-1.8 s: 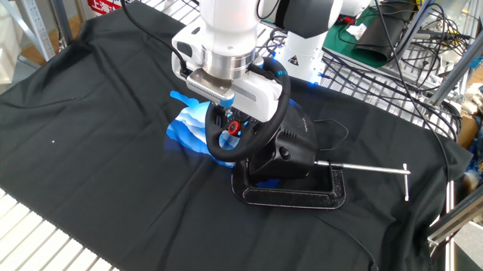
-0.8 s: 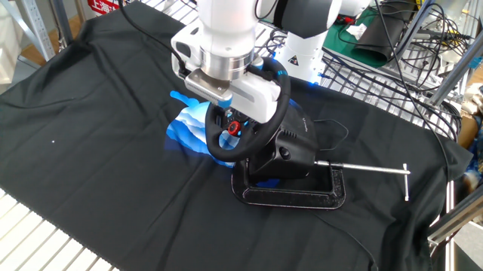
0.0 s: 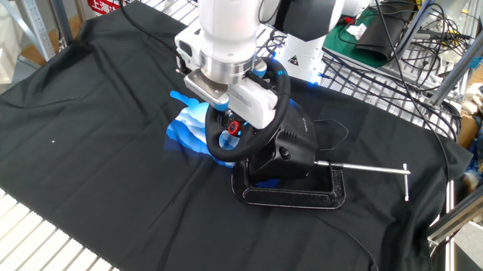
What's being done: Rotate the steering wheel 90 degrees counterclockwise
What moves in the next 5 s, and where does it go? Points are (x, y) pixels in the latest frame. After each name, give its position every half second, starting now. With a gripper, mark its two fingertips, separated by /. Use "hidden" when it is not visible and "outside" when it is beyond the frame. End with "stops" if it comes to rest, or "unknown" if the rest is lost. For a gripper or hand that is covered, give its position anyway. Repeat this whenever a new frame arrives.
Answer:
gripper: (222, 122)/(222, 122) (245, 120)/(245, 120) (261, 119)/(261, 119) (267, 122)/(267, 122) (275, 125)/(275, 125) stops

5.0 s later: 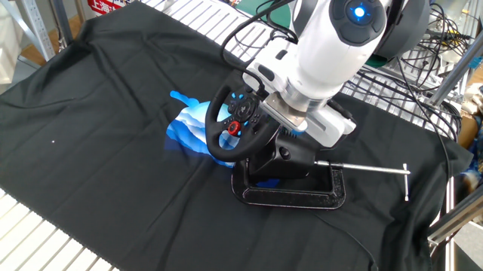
gripper: (275, 126)/(275, 126) (275, 126)/(275, 126) (266, 119)/(285, 134) (255, 119)/(284, 147) (246, 121)/(273, 150) (242, 121)/(269, 150) (238, 121)/(264, 150) stops

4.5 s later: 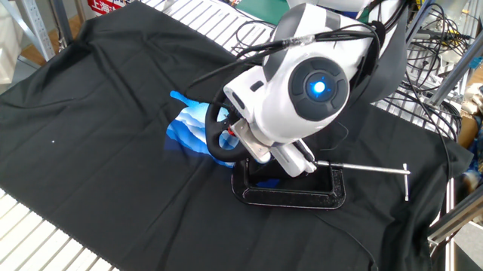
gripper: (241, 121)/(265, 152) (239, 123)/(266, 152) (237, 122)/(264, 150) (237, 123)/(266, 149) (241, 127)/(269, 154) (243, 131)/(269, 159) stops

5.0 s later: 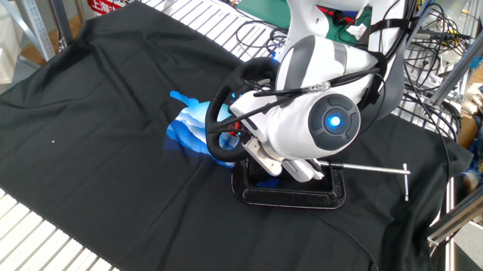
gripper: (244, 130)/(269, 157) (244, 130)/(269, 157) (252, 138)/(260, 147) (255, 136)/(263, 145) (259, 134)/(268, 143) (262, 133)/(271, 142) (267, 132)/(277, 141) (268, 132)/(278, 140) stops

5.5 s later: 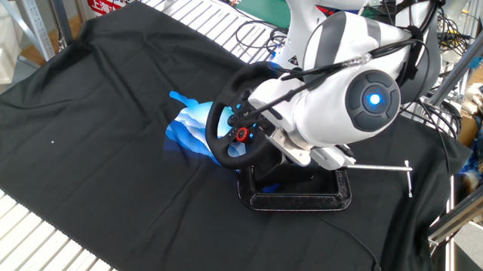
gripper: (271, 131)/(281, 139) (271, 131)/(281, 139) (263, 123)/(291, 148) (262, 123)/(291, 148) (262, 123)/(291, 148) (262, 123)/(291, 148) (263, 121)/(291, 147) (267, 115)/(291, 143) (265, 117)/(291, 143) stops

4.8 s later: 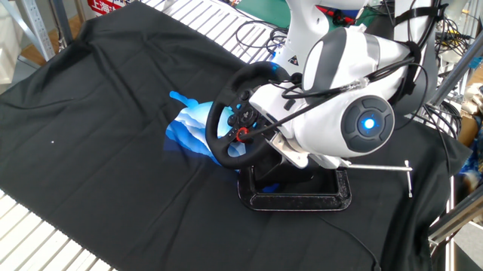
gripper: (262, 118)/(290, 142) (262, 118)/(290, 142) (262, 118)/(290, 142) (262, 118)/(290, 142) (276, 117)/(287, 125) (279, 112)/(290, 120) (283, 105)/(294, 113) (283, 103)/(295, 111) stops

